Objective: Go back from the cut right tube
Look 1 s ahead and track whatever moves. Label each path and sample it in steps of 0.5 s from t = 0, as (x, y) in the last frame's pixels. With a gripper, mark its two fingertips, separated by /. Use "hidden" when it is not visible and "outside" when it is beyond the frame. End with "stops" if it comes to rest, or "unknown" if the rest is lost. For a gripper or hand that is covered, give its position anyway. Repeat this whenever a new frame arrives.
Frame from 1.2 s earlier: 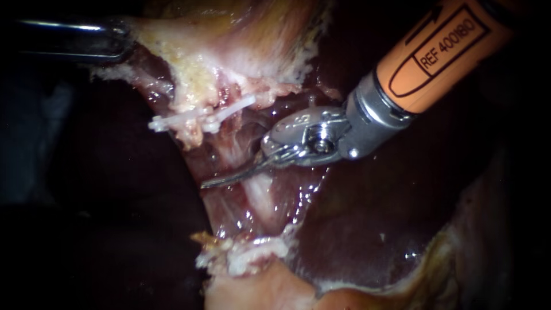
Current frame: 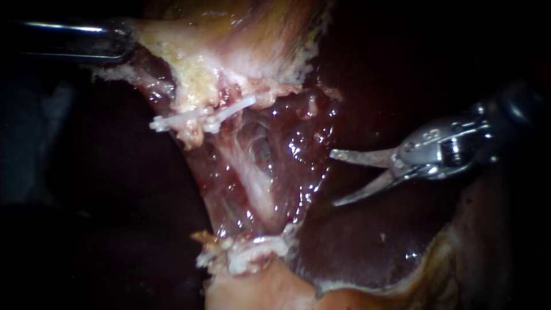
yellowish gallbladder: (229, 52) (237, 54) (248, 57)
left gripper: (142, 33)/(136, 53) (163, 43)/(157, 64) (189, 57)/(183, 77)
right gripper: (331, 154)/(333, 204) (348, 148)/(349, 199) (355, 146)/(355, 196)

